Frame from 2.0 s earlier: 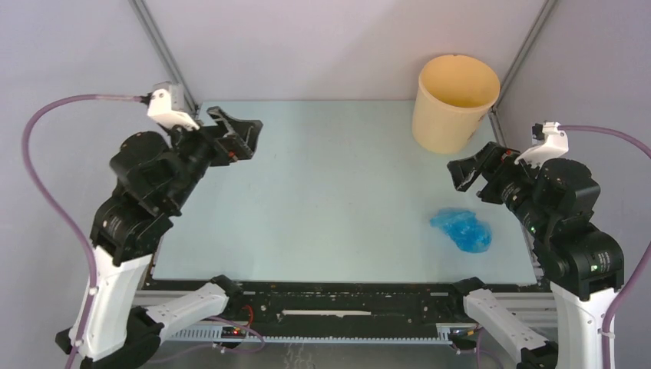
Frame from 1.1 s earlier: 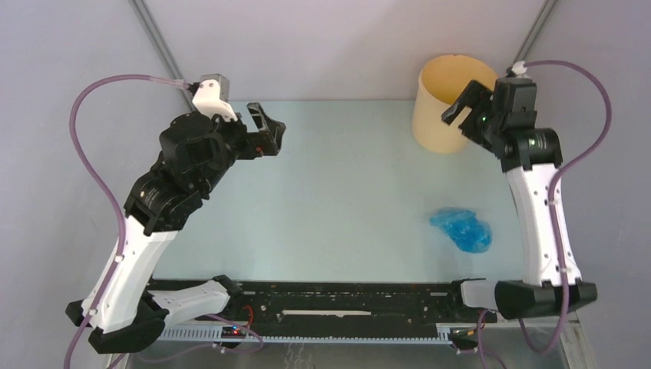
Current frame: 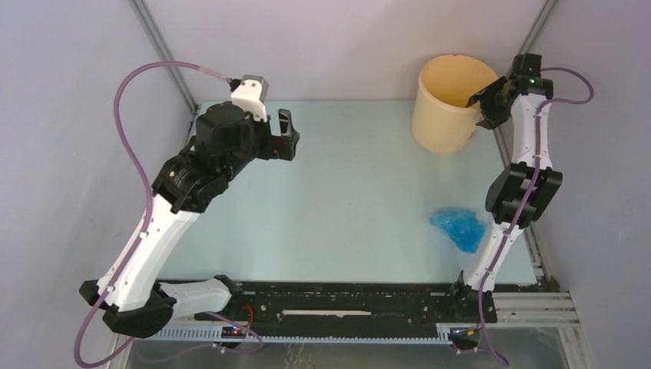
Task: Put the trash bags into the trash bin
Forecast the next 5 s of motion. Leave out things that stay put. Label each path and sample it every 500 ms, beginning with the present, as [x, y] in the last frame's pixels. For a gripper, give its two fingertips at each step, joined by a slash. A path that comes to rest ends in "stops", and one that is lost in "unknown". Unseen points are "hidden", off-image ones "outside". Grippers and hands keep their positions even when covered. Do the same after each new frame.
yellow trash bin: [455, 102] [401, 122] [342, 153] [305, 149] [284, 135] stops
blue plastic trash bag: [463, 229] [463, 229] [463, 229] [463, 229] [463, 229] [463, 229] [453, 230] [424, 230] [358, 228] [387, 241] [370, 217]
robot's left gripper: [263, 129]/[298, 134] [266, 129]/[301, 135] [270, 129]/[304, 134] [267, 130]/[300, 134] [259, 130]/[293, 134] [270, 132]/[303, 135] [281, 159]/[308, 158] [296, 178]/[320, 172] [295, 181]/[318, 172] [321, 206]/[347, 201] [326, 203]/[350, 200]
robot's right gripper: [467, 108]/[477, 123] [442, 129]/[443, 130] [377, 167]/[379, 167] [341, 152]/[343, 153] [306, 138]/[332, 146] [408, 138]/[436, 150] [454, 203]/[476, 220] [409, 209]/[409, 209] [385, 228]/[385, 228] [415, 228]/[415, 228] [375, 191]/[375, 191]

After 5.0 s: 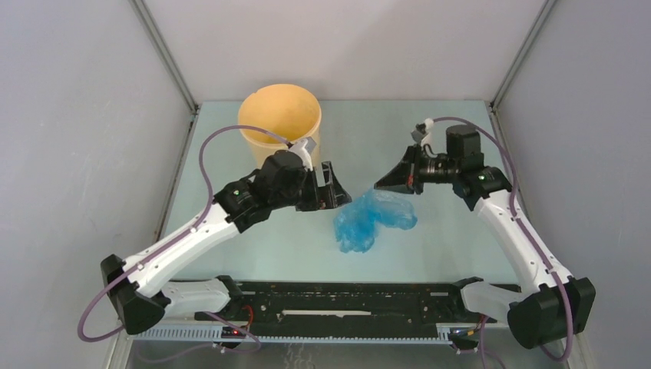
blue plastic trash bag: [370, 217] [372, 222] [388, 234] [388, 236] [357, 221] [348, 197] [351, 190] [377, 204] [395, 212] stops
robot's left gripper: [326, 201]/[350, 199] [321, 202]/[348, 204] [346, 229]/[373, 234] [363, 232]/[363, 232] [339, 215]/[339, 215] [325, 187]/[325, 187] [325, 178]/[325, 178] [293, 186]/[313, 172] [329, 215]/[352, 211] [326, 216]/[344, 208] [315, 217]/[333, 207]
robot's right gripper: [375, 185]/[375, 185] [384, 162]/[384, 162] [409, 197]/[432, 204] [417, 205]/[442, 210] [386, 206]/[404, 200] [391, 197]/[398, 186] [392, 197]/[393, 193] [408, 180]/[408, 180] [408, 180]/[408, 180] [400, 173]/[400, 173] [408, 199]/[408, 199]

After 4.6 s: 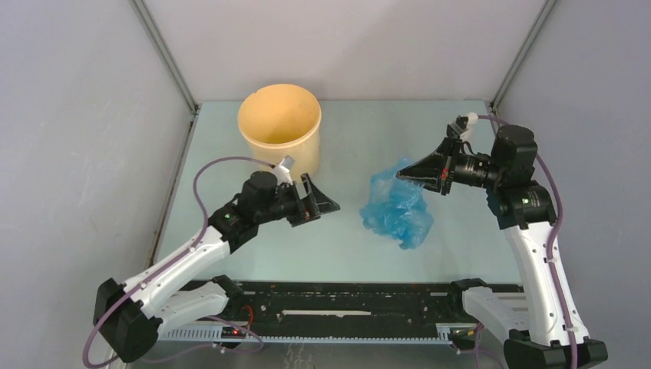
blue plastic trash bag: [397, 206] [392, 209] [388, 211] [385, 213] [384, 212] [388, 185] [400, 121] [385, 220] [370, 155] [367, 149] [373, 243]
robot's left gripper: [321, 215]/[338, 206] [315, 218]/[334, 208] [327, 218]/[342, 213] [329, 220]/[340, 217] [342, 212]/[342, 212] [335, 184]/[335, 184] [340, 104]/[340, 104] [311, 241]/[311, 241] [340, 102]/[340, 102] [320, 153]/[320, 153] [319, 218]/[319, 218]
robot's right gripper: [397, 174]/[397, 174] [409, 201]/[409, 201] [425, 199]/[425, 199] [424, 199]/[424, 199] [422, 200]/[422, 200] [422, 199]/[422, 199] [438, 91]/[438, 91] [406, 253]/[406, 253] [420, 137]/[420, 137] [415, 177]/[415, 177] [412, 227]/[412, 227]

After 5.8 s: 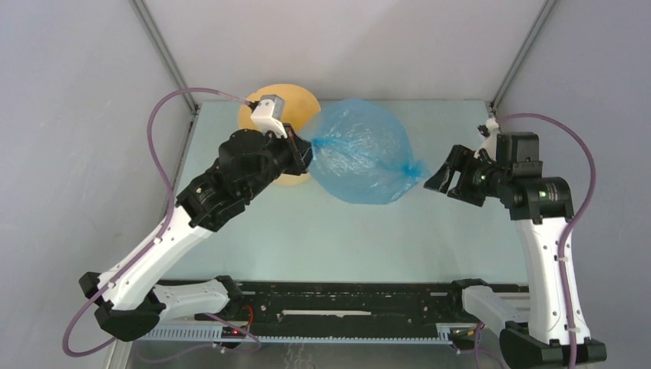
blue plastic trash bag: [359, 154] [344, 175] [336, 205] [333, 214] [341, 210] [360, 201] [388, 200] [415, 199] [430, 201] [412, 178] [379, 141]
robot's left gripper: [317, 145]/[317, 145] [323, 145]/[323, 145] [335, 146]/[335, 146] [337, 142]/[337, 142] [335, 145]/[338, 146] [285, 152]/[314, 148] [319, 189]/[351, 189] [332, 210]/[361, 206] [360, 203]/[372, 199] [362, 153]/[362, 153] [317, 133]/[317, 133]
robot's right gripper: [427, 184]/[448, 192] [411, 187]/[434, 189] [367, 196]/[392, 187] [345, 212]/[367, 199] [373, 190]/[373, 190] [405, 172]/[405, 172] [417, 160]/[417, 160] [415, 160]/[415, 160] [423, 153]/[423, 153] [435, 154]/[435, 154] [441, 153]/[441, 153]

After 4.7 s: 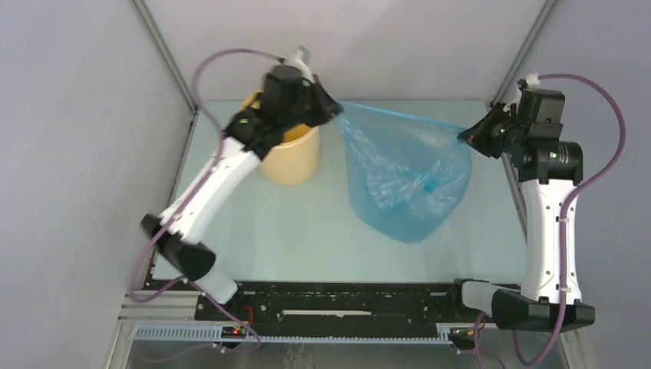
blue plastic trash bag: [405, 168] [365, 128] [378, 157] [372, 193] [351, 203] [325, 204] [322, 205] [352, 214] [383, 212] [396, 211] [409, 214]
robot's left gripper: [342, 109]/[342, 109] [326, 167]/[326, 167] [328, 142]/[328, 142] [336, 134]/[336, 134] [335, 135]/[335, 135] [331, 137]/[331, 137] [327, 140]/[327, 140] [322, 145]/[331, 143] [281, 136]/[307, 126] [237, 146]/[259, 126] [255, 146]/[260, 141]
robot's right gripper: [459, 137]/[459, 137] [440, 177]/[440, 177] [443, 174]/[451, 175] [416, 190]/[449, 181] [401, 201]/[431, 186] [370, 208]/[389, 193] [355, 208]/[367, 197] [404, 194]/[404, 194] [443, 186]/[443, 186] [452, 178]/[452, 178] [458, 175]/[458, 175]

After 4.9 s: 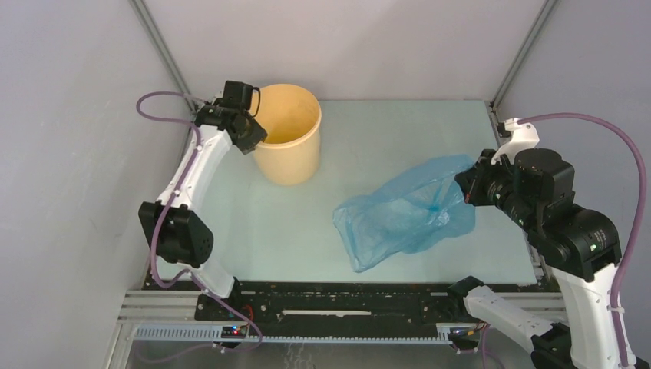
yellow trash bin: [281, 133] [303, 148] [331, 164] [331, 170] [332, 176] stops
blue plastic trash bag: [408, 213] [416, 217] [417, 222] [420, 222] [422, 222] [427, 210] [437, 196] [447, 191] [456, 185] [400, 147] [318, 157]
robot's left gripper: [253, 147]/[261, 140] [264, 162]/[264, 162] [286, 173]/[286, 173] [280, 180]/[303, 171] [297, 187]/[322, 191] [366, 212]/[393, 229] [375, 213]/[404, 231] [368, 226]/[396, 238] [388, 208]/[388, 208] [280, 107]/[280, 107] [247, 105]/[247, 105]
robot's right gripper: [457, 175]/[457, 175] [458, 176]/[458, 176] [454, 176]/[454, 176] [455, 178]/[455, 178] [465, 163]/[465, 163] [473, 145]/[473, 145] [483, 140]/[483, 140] [488, 137]/[488, 137] [495, 139]/[495, 139] [454, 99]/[454, 99] [376, 100]/[376, 100]

